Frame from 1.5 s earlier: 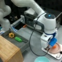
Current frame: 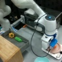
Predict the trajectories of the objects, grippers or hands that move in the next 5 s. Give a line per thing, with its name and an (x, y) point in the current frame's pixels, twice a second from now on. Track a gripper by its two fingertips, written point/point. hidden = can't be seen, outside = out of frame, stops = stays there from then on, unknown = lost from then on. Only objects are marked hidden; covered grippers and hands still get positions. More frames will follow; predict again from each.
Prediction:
orange toy carrot: (53, 47) (53, 46) (53, 46) (53, 44) (53, 44) (51, 42) (49, 41) (46, 38) (42, 36) (38, 35) (34, 35)
gripper: (48, 48)/(53, 43) (50, 47)/(52, 45) (50, 47)/(52, 45) (49, 45)/(51, 43) (49, 45)/(51, 43) (47, 43)/(49, 41) (47, 43)/(48, 40) (45, 41)/(45, 38) (42, 39)/(40, 36) (39, 38)/(37, 36) (36, 37)/(33, 35)

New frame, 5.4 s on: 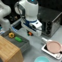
orange toy carrot: (30, 34) (22, 31) (20, 33) (22, 36) (21, 38) (19, 41) (22, 44) stops
gripper: (32, 36)/(29, 34) (24, 33)/(22, 31) (22, 35)/(20, 33) (24, 37)/(21, 36) (23, 43)/(20, 41) (22, 42)/(19, 41) (23, 42)/(17, 40) (23, 41)/(16, 38) (23, 38)/(19, 34) (25, 32)/(24, 28) (28, 29)/(30, 25)

